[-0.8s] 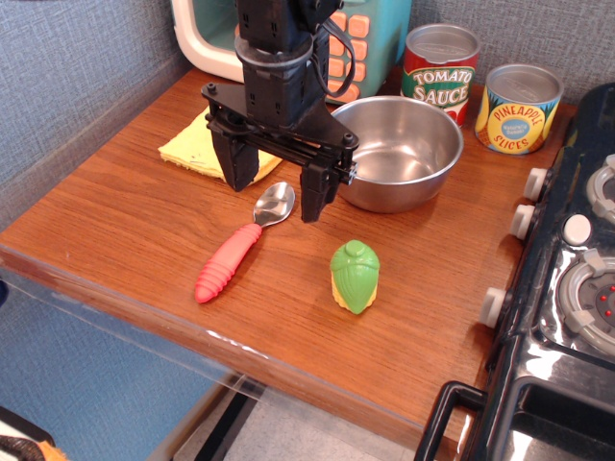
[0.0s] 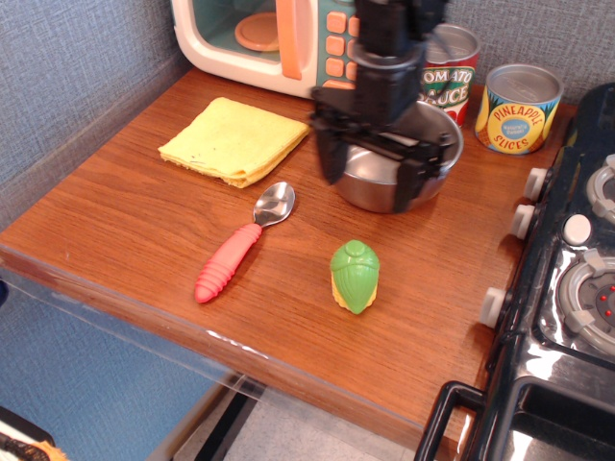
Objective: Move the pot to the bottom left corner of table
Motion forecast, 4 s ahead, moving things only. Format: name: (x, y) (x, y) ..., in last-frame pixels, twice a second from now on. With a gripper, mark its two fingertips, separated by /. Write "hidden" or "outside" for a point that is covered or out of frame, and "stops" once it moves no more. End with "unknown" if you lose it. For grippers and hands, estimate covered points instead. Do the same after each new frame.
silver metal pot: (392, 154) (390, 153) (388, 153) (389, 143) (246, 125) (115, 151) (81, 183) (82, 201) (82, 205)
black robot gripper: (332, 182)/(401, 211) (373, 186)/(420, 207) (414, 189)/(439, 202) (438, 171)/(454, 181) (307, 156)/(323, 165) (179, 184)/(197, 191) (138, 210)/(157, 217) (130, 218)/(160, 226) (127, 163)/(184, 177)

